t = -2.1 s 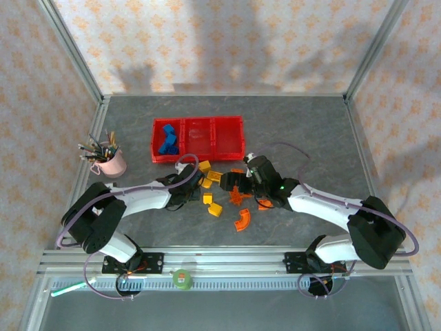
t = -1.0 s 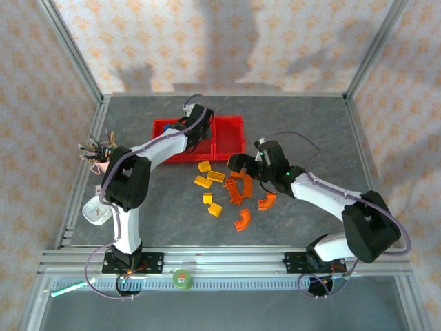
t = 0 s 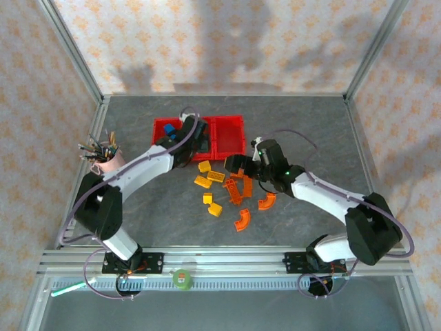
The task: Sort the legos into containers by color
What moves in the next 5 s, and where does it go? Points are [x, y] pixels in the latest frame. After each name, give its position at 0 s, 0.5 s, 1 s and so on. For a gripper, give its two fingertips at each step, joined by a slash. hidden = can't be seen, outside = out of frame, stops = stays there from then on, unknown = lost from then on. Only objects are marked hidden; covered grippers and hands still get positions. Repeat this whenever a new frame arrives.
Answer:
small yellow square brick: [207, 199] [207, 199] hidden hidden hidden hidden hidden hidden hidden hidden [194, 143]
robot's left gripper: [190, 138]/[202, 136] [196, 178]/[211, 178] [201, 192]/[217, 193] [204, 194]/[215, 193] [204, 193]/[212, 192] [197, 176]/[204, 175] [185, 143]/[192, 141] [190, 129]/[197, 126] [187, 129]/[198, 126] [189, 149]/[205, 145] [189, 177]/[209, 173]
robot's right gripper: [227, 162]/[246, 168] [230, 183]/[250, 186] [235, 191]/[254, 194] [234, 189]/[254, 192] [233, 188]/[253, 191] [229, 178]/[247, 181] [227, 166]/[245, 171] [228, 159]/[246, 165] [227, 160]/[245, 166] [232, 164]/[250, 170] [237, 173]/[255, 179]

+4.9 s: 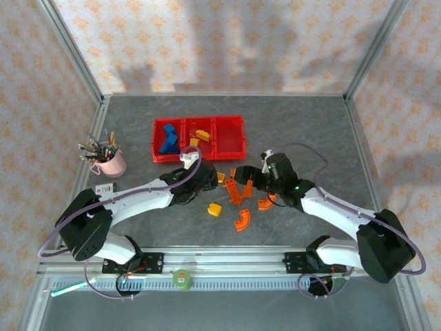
robot's left gripper: [190, 176]/[210, 171] [186, 184]/[209, 179] [189, 180]/[212, 175] [170, 191]/[193, 183] [181, 182]/[203, 175] [181, 182]/[200, 176] [185, 179]/[203, 174] [188, 179]/[203, 175] [190, 180]/[196, 178] [192, 167]/[199, 165] [193, 135]/[199, 132]
robot's right gripper: [237, 173]/[255, 179] [237, 173]/[255, 179] [238, 172]/[256, 178] [238, 171]/[256, 178] [238, 171]/[256, 178] [238, 172]/[257, 178] [238, 171]/[256, 177] [237, 171]/[256, 177] [237, 171]/[256, 177] [236, 166]/[254, 172] [235, 162]/[253, 169]

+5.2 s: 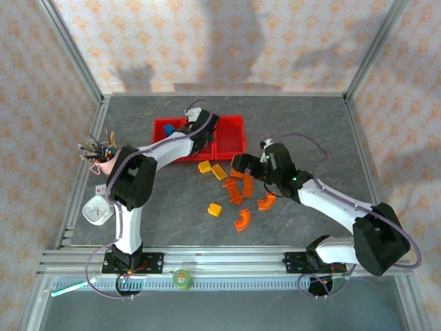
robot's left gripper: [193, 130]/[201, 128] [189, 132]/[201, 129] [200, 164]/[214, 162] [207, 176]/[224, 170] [209, 171]/[225, 164] [210, 171]/[218, 167] [215, 169]/[221, 167] [212, 152]/[220, 149] [201, 132]/[208, 130] [191, 129]/[204, 126] [192, 149]/[212, 145]
robot's right gripper: [235, 160]/[253, 167] [235, 159]/[253, 166] [239, 169]/[258, 175] [243, 173]/[262, 179] [244, 171]/[263, 178] [244, 171]/[263, 177] [244, 171]/[263, 177] [241, 164]/[260, 170] [238, 161]/[256, 168] [237, 160]/[255, 167] [240, 167]/[258, 173]

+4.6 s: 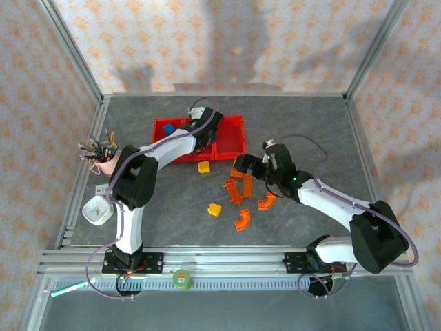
yellow square brick: [204, 167] hidden hidden hidden hidden hidden hidden hidden [191, 149] hidden [191, 149]
robot's left gripper: [191, 132]/[205, 128] [193, 157]/[213, 152] [193, 165]/[211, 160] [196, 165]/[210, 161] [198, 165]/[208, 162] [197, 164]/[207, 162] [187, 140]/[197, 136] [188, 131]/[198, 129] [184, 129]/[199, 126] [173, 137]/[191, 132] [176, 179]/[195, 174]
robot's right gripper: [238, 161]/[256, 168] [240, 170]/[258, 177] [240, 171]/[258, 177] [240, 172]/[258, 178] [239, 173]/[258, 179] [238, 168]/[257, 175] [236, 162]/[254, 168] [234, 161]/[252, 168] [235, 161]/[253, 167] [236, 164]/[255, 169] [229, 179]/[249, 182]

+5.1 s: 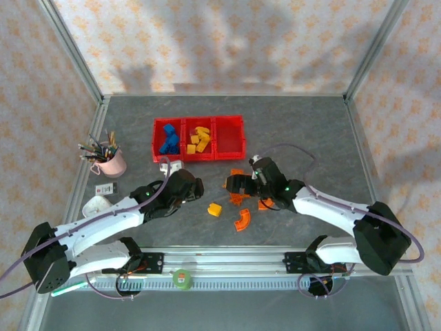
yellow square brick: [215, 210] [215, 210] hidden hidden hidden hidden hidden hidden [193, 135] stops
robot's left gripper: [177, 185]/[196, 180] [183, 202]/[203, 197] [198, 205]/[218, 202] [205, 206]/[221, 206] [206, 203]/[217, 203] [185, 160]/[196, 157] [187, 134]/[199, 131] [181, 135]/[200, 131] [178, 177]/[202, 173] [176, 185]/[198, 179] [176, 185]/[198, 178]
robot's right gripper: [229, 182]/[249, 185] [230, 185]/[251, 187] [233, 184]/[254, 187] [238, 182]/[258, 186] [238, 181]/[258, 186] [234, 169]/[254, 174] [232, 162]/[252, 167] [229, 167]/[252, 168] [228, 186]/[244, 182] [227, 189]/[238, 185] [230, 189]/[236, 186]

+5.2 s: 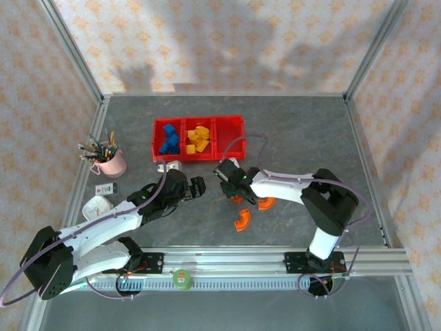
orange lego chassis piece: [233, 190] [229, 157] [226, 140] stops
small orange brick: hidden [236, 174] [236, 174] [236, 174] [236, 174] [236, 174] hidden hidden hidden [229, 140] [230, 142]
robot's left gripper: [176, 185]/[198, 178] [172, 172]/[193, 163] [173, 164]/[195, 155] [175, 162]/[197, 153] [177, 171]/[198, 163] [178, 182]/[198, 174] [178, 182]/[198, 173] [177, 182]/[197, 173] [177, 177]/[197, 168] [180, 169]/[202, 161] [181, 166]/[203, 157]
robot's right gripper: [229, 186]/[235, 184] [225, 150]/[231, 150] [225, 133]/[232, 133] [222, 131]/[234, 131] [230, 152]/[248, 152] [228, 169]/[247, 169] [225, 172]/[239, 172] [225, 174]/[235, 173] [224, 153]/[235, 153] [224, 130]/[235, 130] [225, 130]/[239, 131]

